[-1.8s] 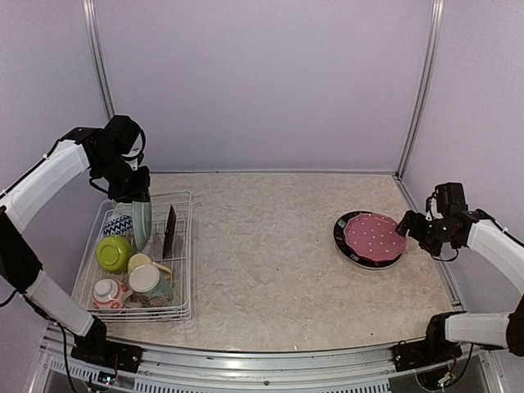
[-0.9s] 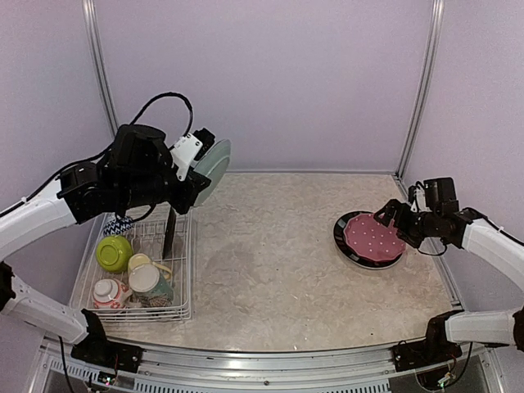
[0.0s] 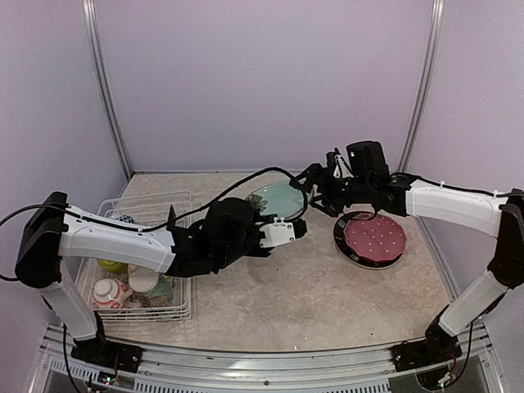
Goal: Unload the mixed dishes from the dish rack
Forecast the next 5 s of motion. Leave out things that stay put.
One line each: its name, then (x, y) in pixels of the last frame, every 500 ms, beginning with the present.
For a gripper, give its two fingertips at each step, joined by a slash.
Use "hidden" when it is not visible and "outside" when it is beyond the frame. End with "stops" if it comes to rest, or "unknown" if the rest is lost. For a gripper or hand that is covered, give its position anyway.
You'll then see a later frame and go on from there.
light teal flower plate: (278, 201) (283, 205) (333, 214) (377, 224) (381, 233) (379, 233) (381, 237) (376, 234) stops
robot's left gripper: (275, 217)/(276, 221) (277, 218)/(278, 230) (252, 188)/(275, 228) (179, 143)/(207, 159) (181, 161)/(208, 177) (177, 166)/(205, 181) (177, 166)/(203, 179) (175, 166)/(201, 177) (165, 171)/(195, 176) (147, 205)/(170, 197) (166, 222)/(178, 218)
robot's right gripper: (291, 183)/(309, 202) (296, 200)/(298, 202) (348, 202)/(349, 204) (401, 223)/(402, 226) (398, 232)/(400, 234) (396, 229)/(398, 234) (399, 229)/(409, 242) (404, 238)/(412, 245) (397, 226)/(415, 240) (383, 218)/(411, 230) (405, 210)/(434, 223)

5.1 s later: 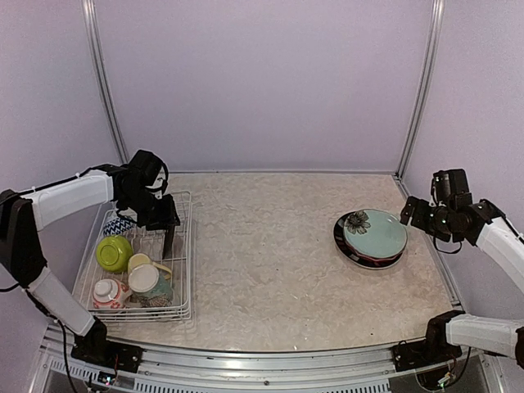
dark red floral plate: (169, 232) (169, 232) (168, 232) (165, 228) (164, 189) (203, 171) (236, 191) (247, 202) (251, 205) (311, 204) (368, 217)
robot's left gripper: (168, 227)/(180, 224) (173, 228)/(178, 227) (171, 226)/(175, 225) (167, 219)/(170, 218) (160, 188)/(163, 188) (203, 172)/(206, 176) (233, 213)/(235, 217) (240, 218)/(241, 222) (241, 220)/(245, 232) (198, 171)/(226, 203) (159, 159)/(192, 171)
robot's right gripper: (403, 213)/(432, 225) (398, 217)/(427, 230) (398, 218)/(426, 231) (397, 219)/(425, 233) (385, 220)/(411, 234) (337, 206)/(362, 220) (270, 178)/(290, 196) (248, 188)/(265, 202) (256, 199)/(258, 201) (319, 193)/(320, 195) (398, 211)/(400, 213)

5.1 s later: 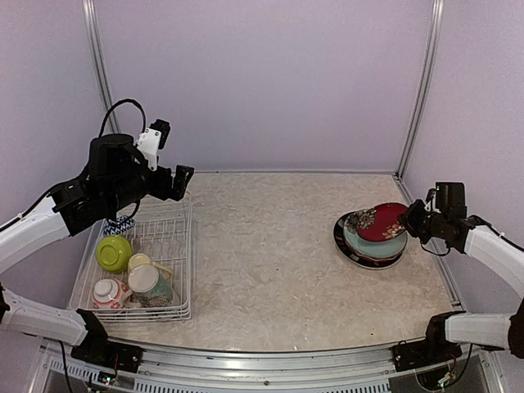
dark red floral plate: (382, 222) (379, 234) stops
robot's left gripper: (159, 160)/(192, 171) (160, 163)/(193, 173) (162, 163)/(195, 175) (162, 164)/(195, 175) (166, 166)/(199, 177) (139, 187)/(172, 183) (116, 253)/(147, 239) (129, 278)/(163, 273) (132, 281)/(168, 281) (133, 284)/(169, 284) (134, 284)/(164, 283)
robot's right gripper: (400, 217)/(401, 219) (394, 228)/(396, 230) (392, 229)/(400, 238) (395, 230)/(409, 244) (396, 228)/(412, 243) (382, 220)/(402, 236) (364, 217)/(384, 230) stops

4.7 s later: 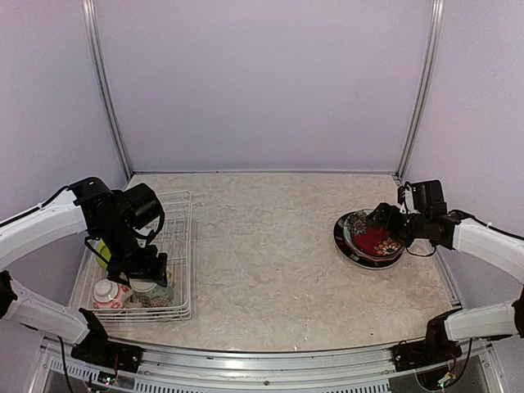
tall seashell-patterned mug: (151, 287) (151, 287) (157, 274) (151, 240) (164, 227) (206, 208) (228, 198) (241, 196) (253, 197) (321, 247) (368, 280)
robot's left gripper: (134, 285)/(166, 285) (134, 283)/(163, 282) (137, 262)/(166, 258) (127, 235)/(155, 228) (134, 214)/(159, 203) (189, 199)/(208, 180) (206, 192)/(219, 168) (220, 199)/(229, 171) (231, 201)/(238, 171) (194, 205)/(210, 180) (186, 195)/(203, 173)
robot's right gripper: (366, 219)/(387, 232) (367, 218)/(388, 231) (366, 218)/(387, 231) (362, 216)/(383, 228) (339, 211)/(360, 222) (276, 196)/(292, 208) (251, 189)/(259, 201) (250, 181)/(252, 190) (258, 185)/(259, 187) (310, 238)/(315, 239) (354, 282)/(359, 281)

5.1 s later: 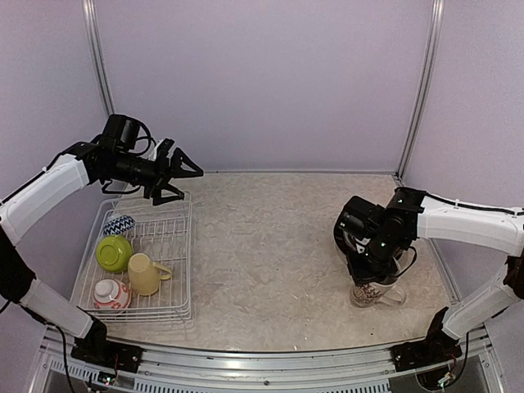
yellow mug: (147, 274) (147, 274) (147, 274) (147, 274) (147, 274) (147, 274) (147, 274) (144, 268) (143, 250) (183, 198) (204, 181)
robot's left gripper: (184, 195)/(202, 173) (160, 192)/(183, 174) (127, 202)/(156, 190) (118, 239)/(149, 226) (118, 265)/(152, 253) (128, 275)/(158, 256) (131, 278)/(156, 263) (128, 271)/(149, 256) (125, 256)/(146, 237) (166, 200)/(177, 179) (197, 183)/(203, 169)
robot's right gripper: (357, 283)/(362, 282) (361, 290)/(369, 289) (347, 279)/(378, 275) (336, 214)/(373, 212) (290, 206)/(324, 197) (287, 210)/(321, 200) (287, 227)/(319, 215) (285, 223)/(318, 214) (271, 215)/(304, 212) (242, 192)/(265, 202) (245, 167)/(256, 185)

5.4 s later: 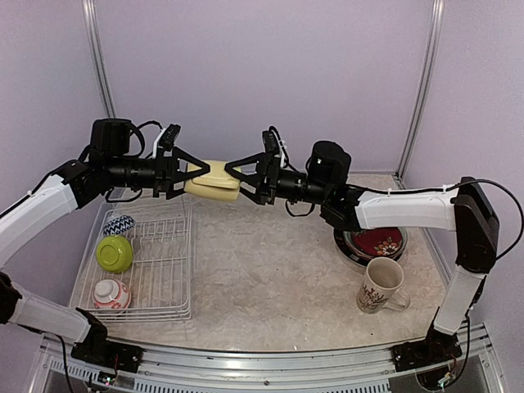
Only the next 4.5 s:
yellow mug: (213, 180) (226, 181) (270, 224) (311, 263) (332, 286) (339, 293) stops
robot's left gripper: (201, 182)/(208, 170) (213, 186)/(218, 172) (199, 198)/(212, 176) (191, 199)/(205, 176) (191, 203)/(205, 181) (179, 223)/(196, 200) (143, 243)/(166, 220) (112, 215)/(139, 200) (107, 205)/(135, 210) (106, 204)/(129, 215)
robot's right gripper: (226, 168)/(230, 182) (229, 173)/(230, 175) (254, 208)/(255, 209) (294, 263)/(296, 262) (320, 291)/(322, 291) (323, 301)/(326, 300) (307, 297)/(333, 289) (292, 274)/(327, 262) (302, 261)/(335, 247) (318, 237)/(347, 224)

